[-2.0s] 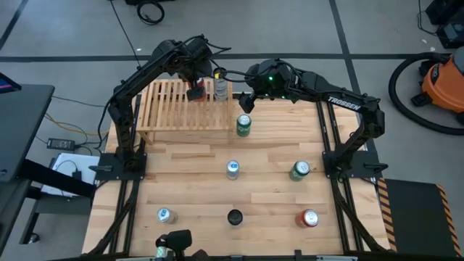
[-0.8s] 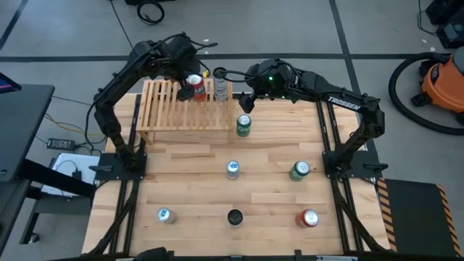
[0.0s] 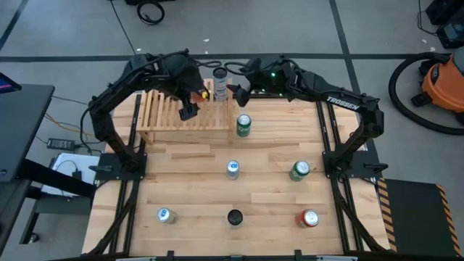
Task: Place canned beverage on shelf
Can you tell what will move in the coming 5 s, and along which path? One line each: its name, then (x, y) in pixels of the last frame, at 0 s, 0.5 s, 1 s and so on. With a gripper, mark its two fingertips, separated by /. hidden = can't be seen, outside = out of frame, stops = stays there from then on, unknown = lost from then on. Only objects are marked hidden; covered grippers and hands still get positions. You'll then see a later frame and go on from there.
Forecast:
green soda can: (244, 125) (244, 125) (244, 125) (244, 125) (244, 125) (244, 125) (244, 125) (244, 125) (244, 125) (249, 128) (255, 128)
robot's left gripper: (193, 90)/(199, 109) (184, 87)/(192, 106) (178, 87)/(185, 107) (180, 94)/(186, 115) (180, 95)/(186, 115) (180, 95)/(186, 115) (180, 95)/(186, 115) (179, 95)/(187, 115) (180, 95)/(187, 115) (179, 95)/(187, 114) (182, 98)/(187, 118)
robot's right gripper: (227, 85)/(240, 70) (248, 106)/(259, 90) (250, 122)/(262, 106) (240, 120)/(254, 109) (239, 122)/(253, 112) (239, 126)/(251, 115) (239, 126)/(249, 114) (238, 128)/(248, 117) (240, 128)/(247, 119) (246, 129)/(253, 119) (252, 131)/(258, 120)

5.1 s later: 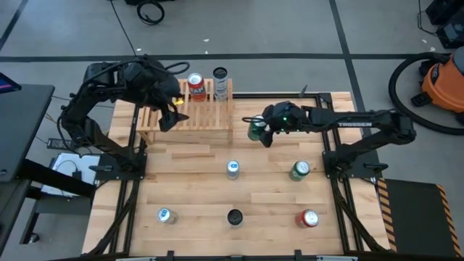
green soda can: (257, 128) (254, 133) (248, 137) (245, 139) (239, 140) (233, 141) (229, 142) (228, 143) (223, 140) (202, 122) (181, 111)
robot's left gripper: (183, 97)/(189, 117) (198, 111)/(203, 130) (216, 134)/(218, 154) (235, 135)/(237, 155) (235, 134)/(238, 154) (233, 138)/(235, 157) (231, 140)/(232, 157) (230, 142)/(231, 157) (225, 135)/(227, 151) (198, 117)/(204, 133) (175, 106)/(184, 120)
robot's right gripper: (253, 131)/(259, 120) (252, 138)/(257, 126) (246, 140)/(248, 128) (245, 144)/(246, 131) (238, 146)/(239, 133) (232, 146)/(232, 133) (227, 149)/(227, 136) (227, 150)/(227, 133) (238, 150)/(236, 133) (253, 146)/(249, 127) (252, 146)/(249, 127)

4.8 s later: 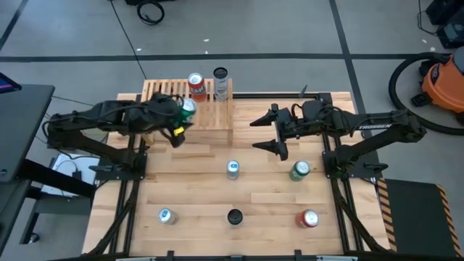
green soda can: (186, 111) (172, 110) (174, 106) (172, 102) (167, 96) (170, 96) stops
robot's left gripper: (183, 107)/(191, 122) (171, 107)/(180, 120) (176, 99)/(187, 110) (171, 94)/(183, 103) (165, 89)/(177, 96) (170, 92)/(182, 99) (172, 90)/(184, 98) stops

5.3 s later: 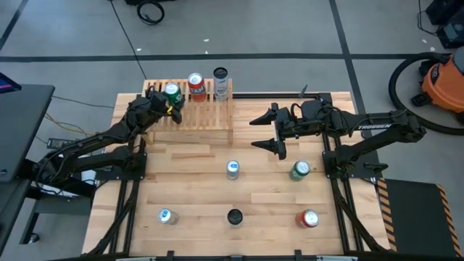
robot's left gripper: (173, 90)/(185, 98) (171, 88)/(185, 98) (169, 86)/(182, 98) (154, 77)/(169, 88) (164, 85)/(178, 95) (166, 86)/(180, 96) (168, 86)/(182, 95) (166, 85)/(181, 95) (169, 87)/(184, 98) (162, 80)/(178, 89) (170, 85)/(185, 94)
robot's right gripper: (251, 144)/(249, 124) (251, 144)/(249, 124) (251, 144)/(249, 125) (251, 144)/(249, 125) (250, 140)/(249, 122) (250, 133)/(249, 114) (250, 134)/(248, 115) stops

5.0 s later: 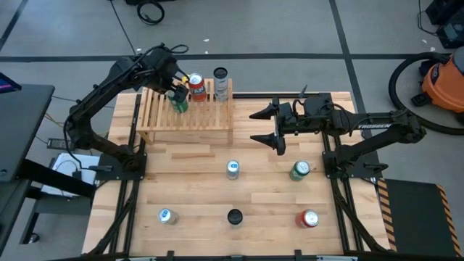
robot's left gripper: (170, 85)/(185, 94) (168, 88)/(183, 96) (172, 91)/(186, 100) (170, 93)/(182, 101) (170, 93)/(180, 103) (174, 93)/(177, 107) (176, 92)/(175, 107) (179, 92)/(172, 107) (180, 88)/(173, 102) (178, 88)/(169, 101) (176, 84)/(168, 97)
robot's right gripper: (250, 137)/(249, 118) (250, 137)/(249, 118) (250, 138)/(249, 118) (250, 138)/(249, 119) (250, 139)/(249, 120) (250, 140)/(249, 121) (250, 141)/(250, 122) (251, 146)/(249, 127) (252, 151)/(249, 131) stops

